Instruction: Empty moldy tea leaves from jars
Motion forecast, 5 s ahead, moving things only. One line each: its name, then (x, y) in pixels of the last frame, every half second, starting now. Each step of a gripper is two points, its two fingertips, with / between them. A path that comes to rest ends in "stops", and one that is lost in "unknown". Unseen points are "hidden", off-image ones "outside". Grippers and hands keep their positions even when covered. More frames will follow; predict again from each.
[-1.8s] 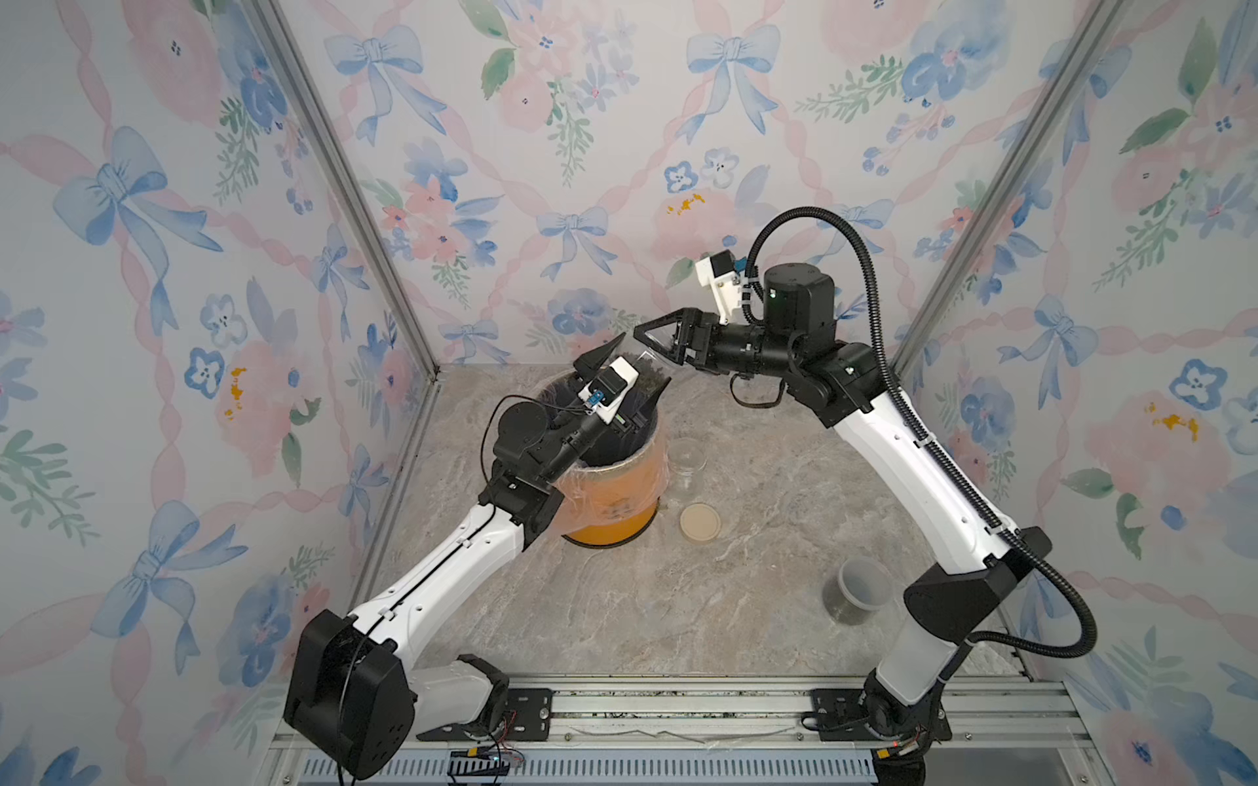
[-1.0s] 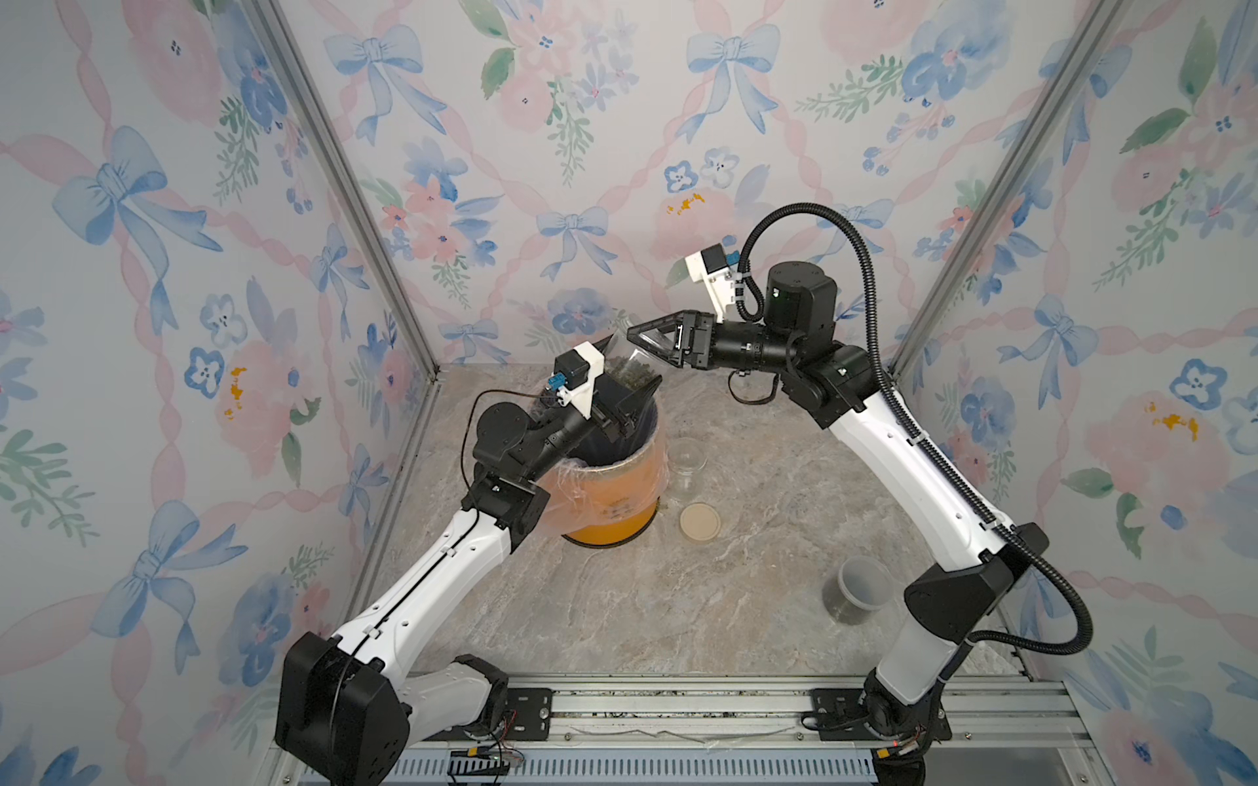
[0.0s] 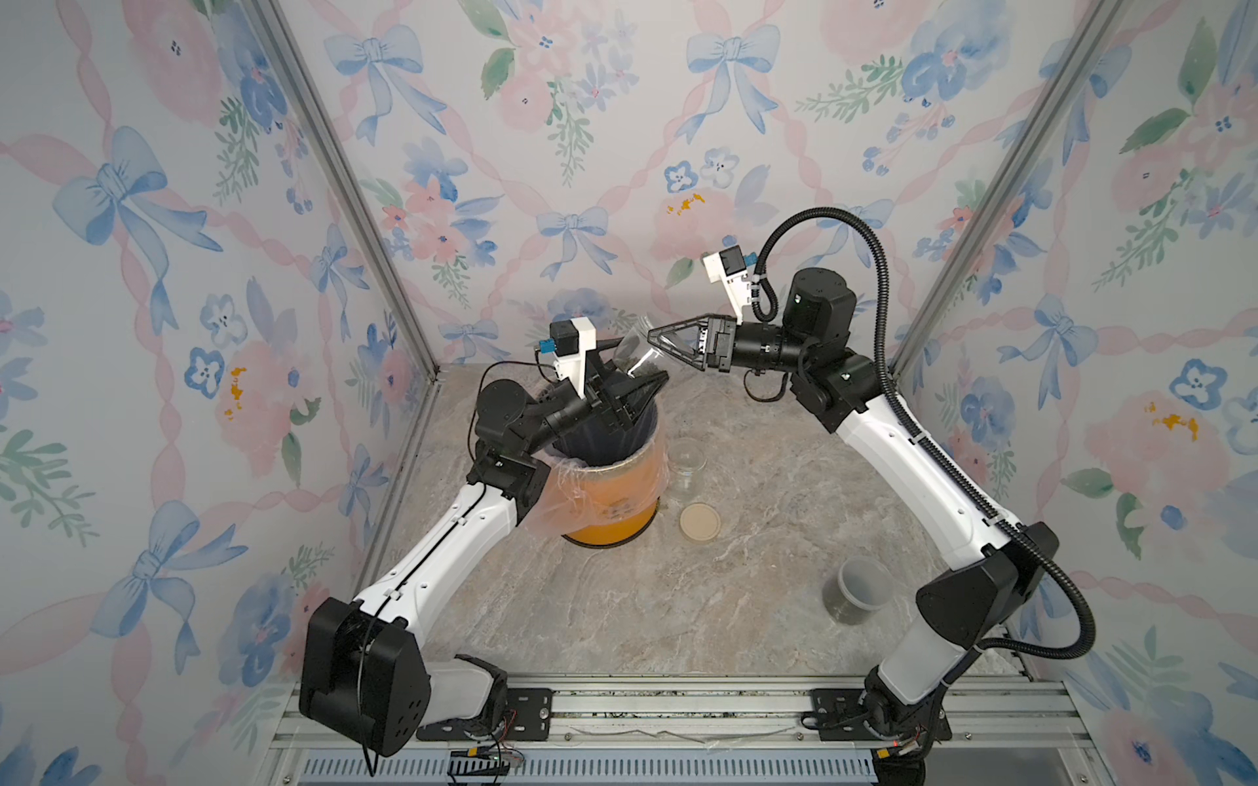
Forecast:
clear glass jar: (635, 352) (637, 350) (636, 350) (633, 352) (618, 370) (596, 405) (577, 438) (558, 458) (560, 457) (563, 449) (568, 426)
silver jar lid: (653, 332) (657, 330) (671, 328) (702, 322) hidden hidden hidden (737, 503) stops
robot's left gripper: (638, 342)/(664, 374) (641, 341)/(664, 374) (637, 339)/(660, 372) (631, 342)/(656, 374) (607, 352)/(639, 386) (582, 388)/(618, 422) (554, 427)/(595, 464) (542, 440)/(585, 477) (543, 439)/(586, 476) (546, 434)/(589, 471) (547, 404)/(592, 442)
robot's right gripper: (654, 335)/(662, 330) (659, 335)/(665, 327) (670, 324)/(676, 317) (689, 321)/(700, 317) (730, 396)/(757, 390) (747, 470)/(782, 468) (744, 484)/(780, 485) (729, 484)/(770, 487) (724, 477)/(765, 480) (730, 447)/(770, 449) (711, 374)/(744, 370)

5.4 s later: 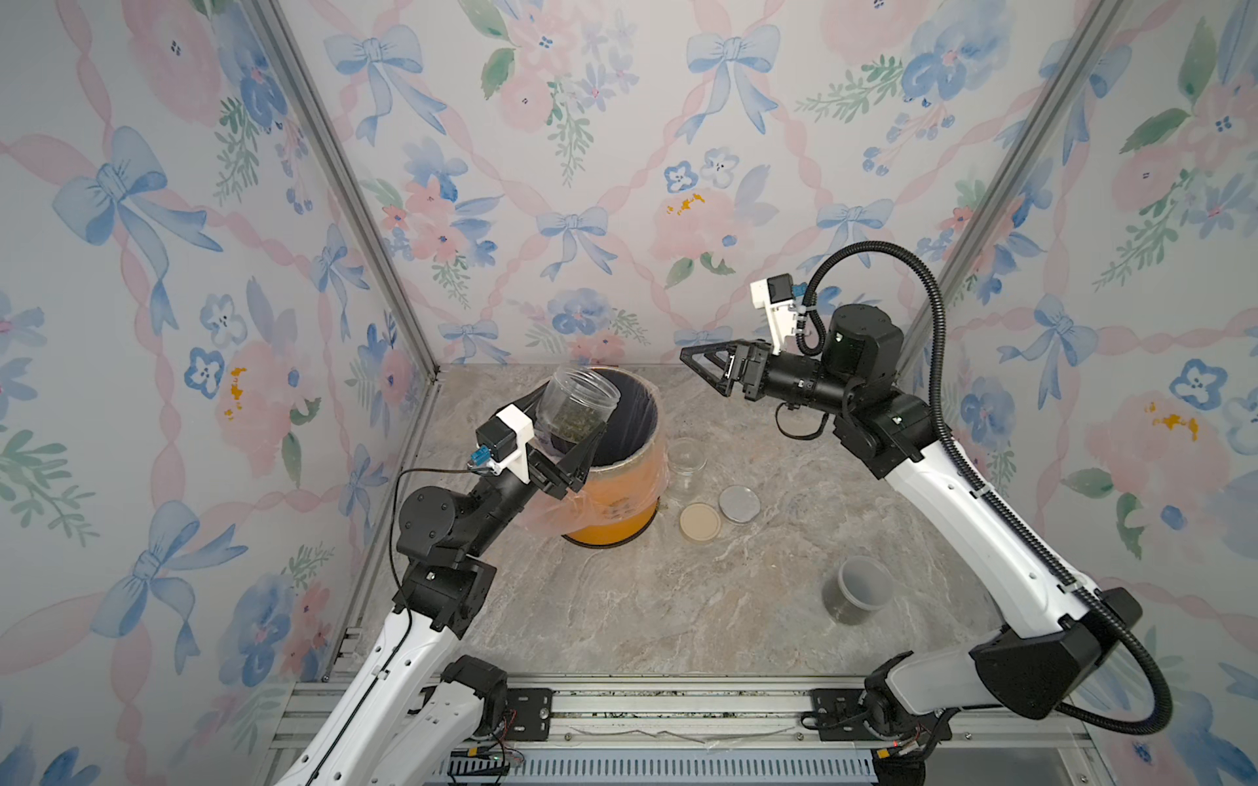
clear glass jar: (576, 409) (579, 401) (583, 391) (585, 386) (586, 381) (586, 375) (589, 369) (598, 357) (603, 341) stops
robot's left gripper: (557, 386)/(602, 422) (563, 379)/(606, 416) (570, 365)/(613, 401) (573, 362)/(615, 398) (574, 362)/(616, 397) (575, 356)/(618, 391) (570, 341)/(622, 382) (565, 338)/(623, 383) (564, 332)/(625, 376) (565, 329)/(629, 372) (568, 316)/(635, 361)
robot's right gripper: (683, 353)/(705, 349) (628, 383)/(642, 367) (594, 381)/(608, 363) (574, 364)/(588, 349) (574, 360)/(584, 350) (575, 355)/(586, 346) (575, 337)/(586, 332) (582, 322)/(591, 324) (580, 311)/(588, 316) stops

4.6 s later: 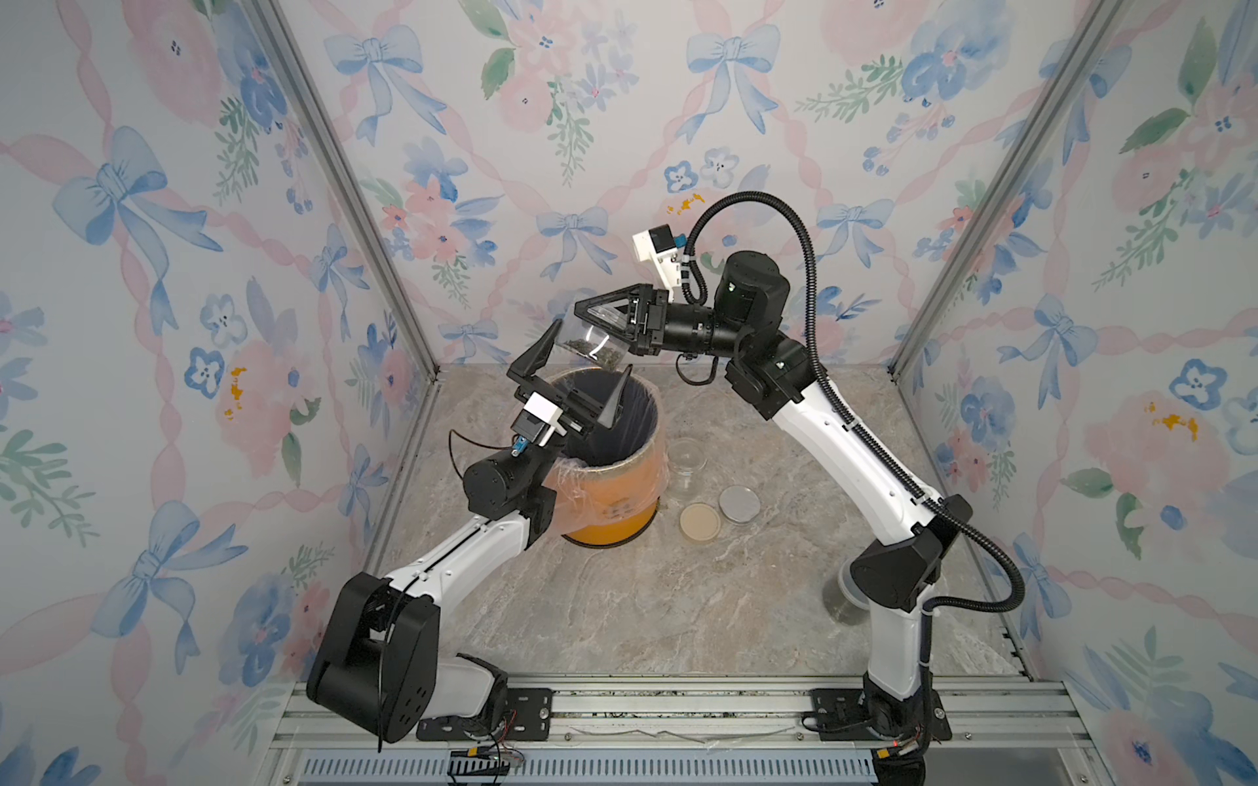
clear glass jar: (603, 340) (602, 345) (601, 348) (602, 348) (602, 348) (599, 349) (592, 351) (585, 362) (579, 381) (581, 396) (587, 403)
robot's left gripper: (566, 325)/(632, 368) (569, 316)/(636, 361) (573, 317)/(636, 358) (571, 316)/(634, 356) (574, 317)/(634, 357) (580, 322)/(631, 357) (577, 327)/(627, 359) (564, 337)/(615, 367) (561, 364)/(609, 391) (564, 384)/(609, 410) (567, 387)/(610, 412)
robot's right gripper: (583, 308)/(589, 316) (582, 310)/(589, 319) (582, 316)/(589, 326) (586, 313)/(592, 322) (586, 314)/(592, 323) (586, 315)/(592, 324) (597, 317)/(604, 327) (662, 314)/(666, 325) (682, 369)/(688, 375) (688, 422)/(704, 423) (678, 462)/(703, 457)

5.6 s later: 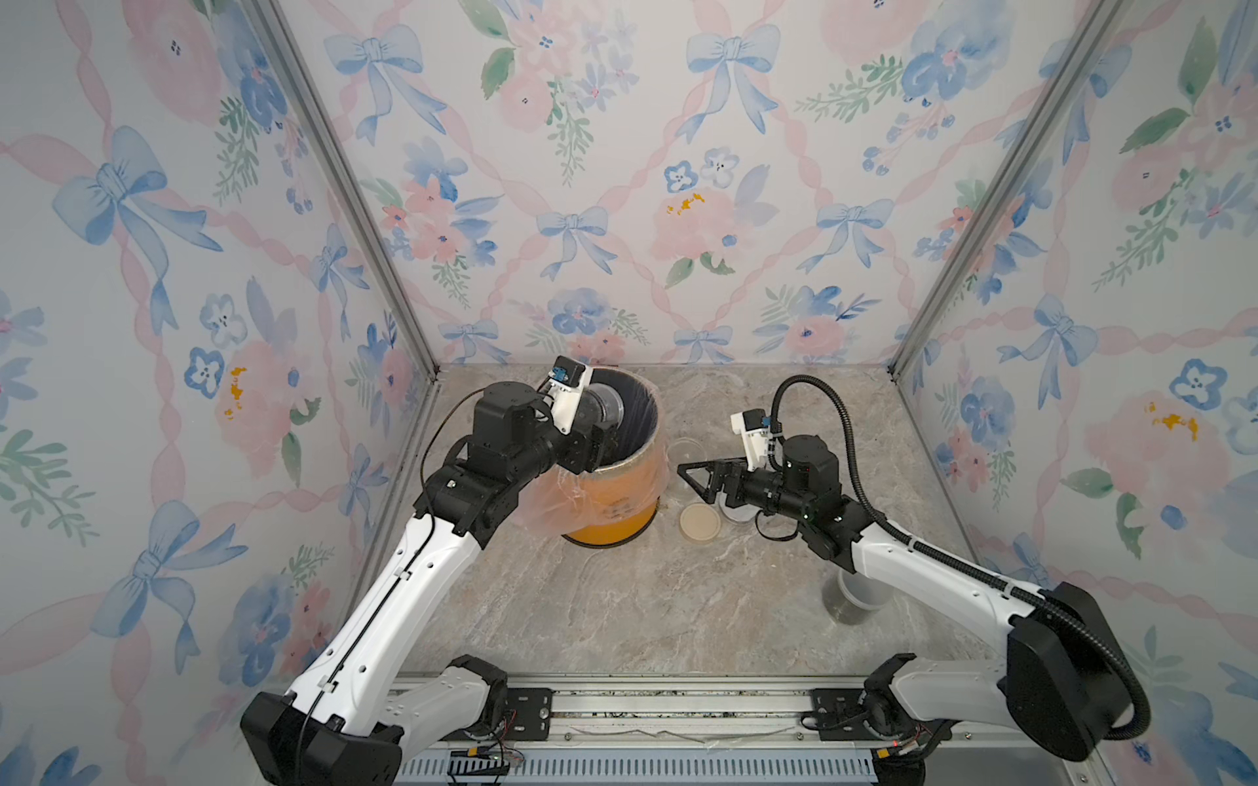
clear glass jar: (596, 411) (594, 414) (591, 413) (588, 411) (596, 419) (599, 419) (604, 421) (600, 413) (591, 392) (590, 365) (613, 348)
robot's left gripper: (574, 404)/(614, 425) (575, 413)/(615, 429) (563, 407)/(604, 422) (569, 405)/(610, 419) (578, 413)/(619, 431) (571, 413)/(611, 428) (579, 415)/(618, 432) (580, 406)/(620, 423) (566, 380)/(610, 400) (567, 357)/(614, 379) (593, 332)/(640, 362)
robot's right gripper: (681, 466)/(706, 462) (679, 466)/(704, 463) (679, 466)/(704, 463) (679, 466)/(704, 463) (679, 468)/(704, 465) (681, 468)/(706, 467) (682, 467)/(707, 466) (682, 467)/(707, 466) (685, 460)/(708, 460) (695, 427)/(708, 436) (708, 396)/(708, 413)

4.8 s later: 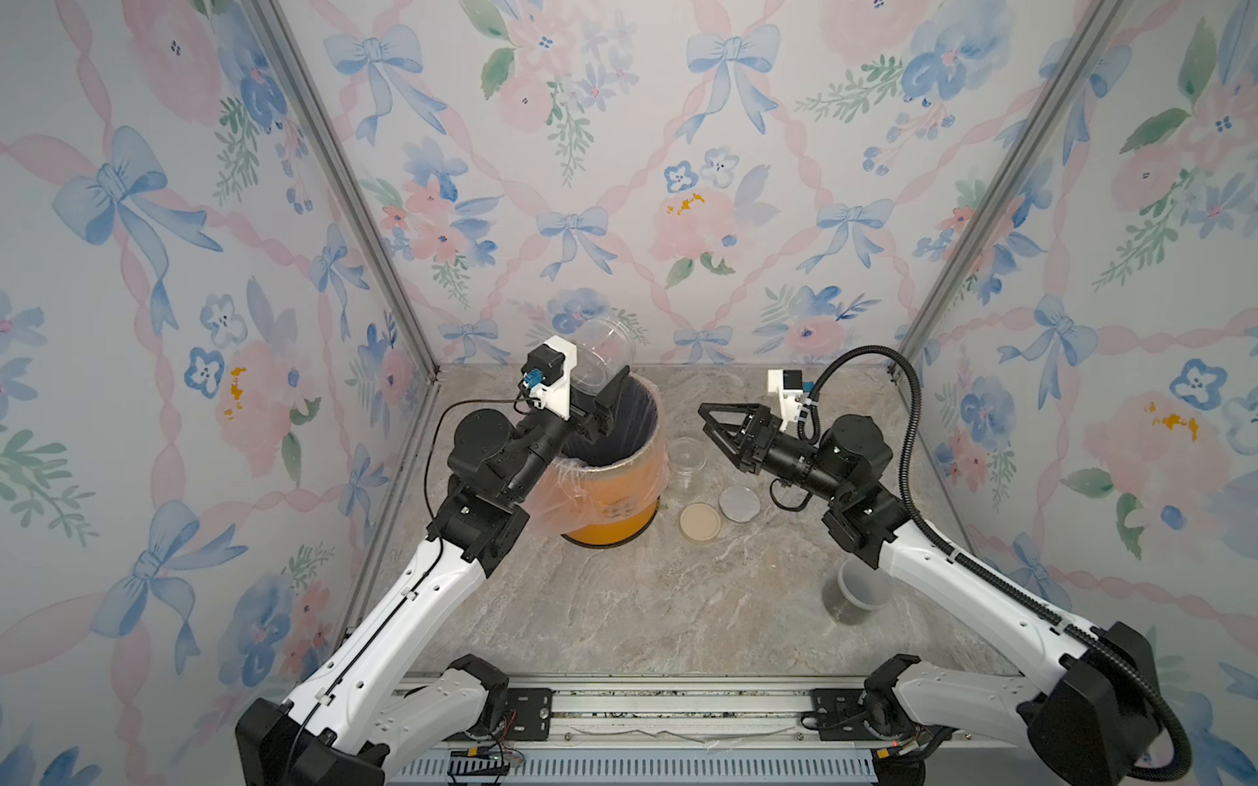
clear glass jar: (600, 352) (639, 342) (677, 336) (682, 337) (687, 344) (691, 352) (693, 353) (699, 349) (700, 380) (693, 431) (687, 492)
robot's left gripper: (579, 343)/(626, 368) (626, 328)/(669, 361) (664, 319)/(704, 355) (673, 319)/(714, 357) (682, 321)/(720, 362) (688, 324)/(725, 366) (691, 325)/(727, 367) (682, 320)/(730, 372) (653, 326)/(707, 378) (597, 365)/(656, 394) (559, 425)/(618, 451)
robot's right gripper: (704, 407)/(707, 422) (712, 374)/(709, 385) (704, 359)/(704, 367) (711, 332)/(706, 341) (706, 312)/(696, 326) (706, 310)/(693, 326) (708, 311)/(698, 326) (709, 311)/(699, 325) (735, 331)/(736, 344) (745, 411)/(770, 417) (698, 495)/(733, 480)

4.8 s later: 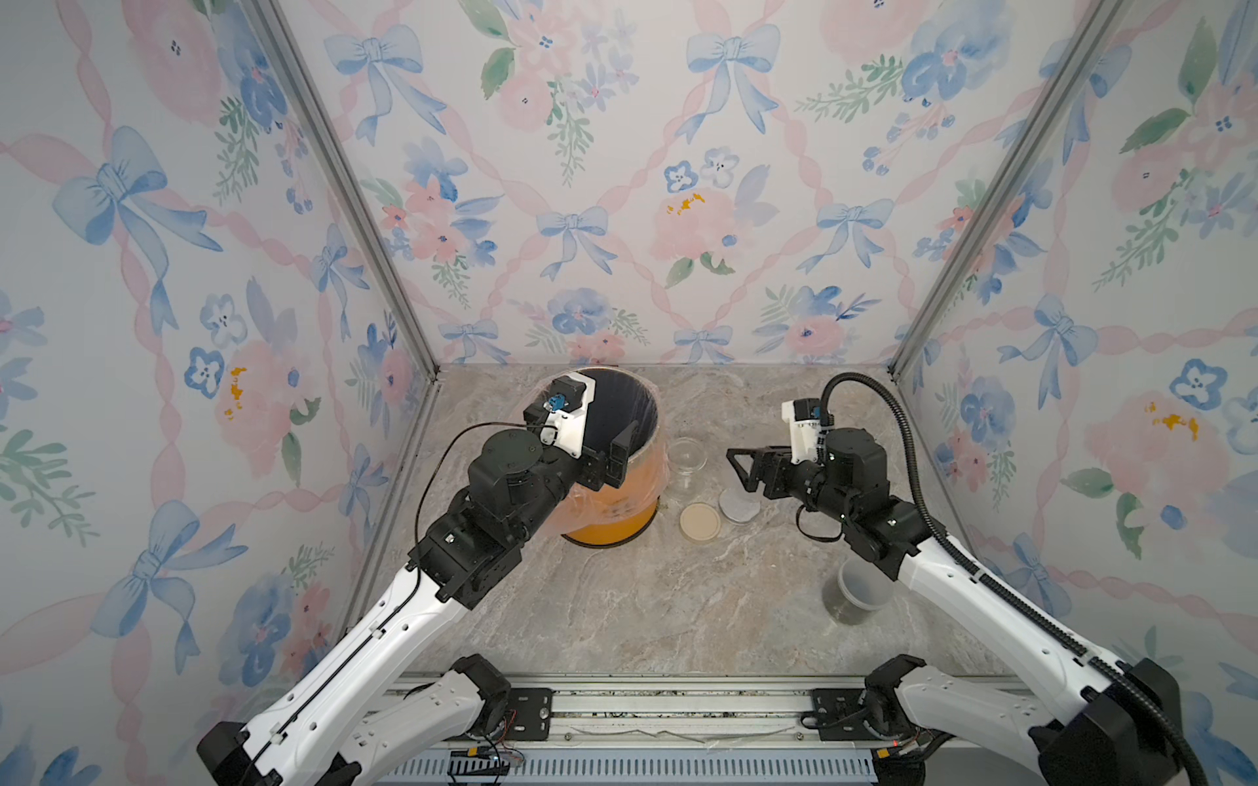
clear glass jar: (690, 458) (686, 546) (674, 558) stops
robot's left gripper: (575, 398)/(634, 424) (539, 442)/(600, 467) (526, 459)/(586, 483) (524, 456)/(584, 479) (526, 446)/(587, 467) (549, 437)/(608, 457) (545, 448)/(603, 468) stops
robot's right gripper: (729, 450)/(763, 447) (673, 533)/(707, 509) (646, 557)/(677, 527) (639, 555)/(672, 520) (651, 531)/(689, 497) (746, 490)/(798, 478) (841, 513)/(901, 532) (846, 558)/(900, 590) (845, 564)/(897, 597) (835, 556)/(884, 589) (831, 558)/(880, 590)

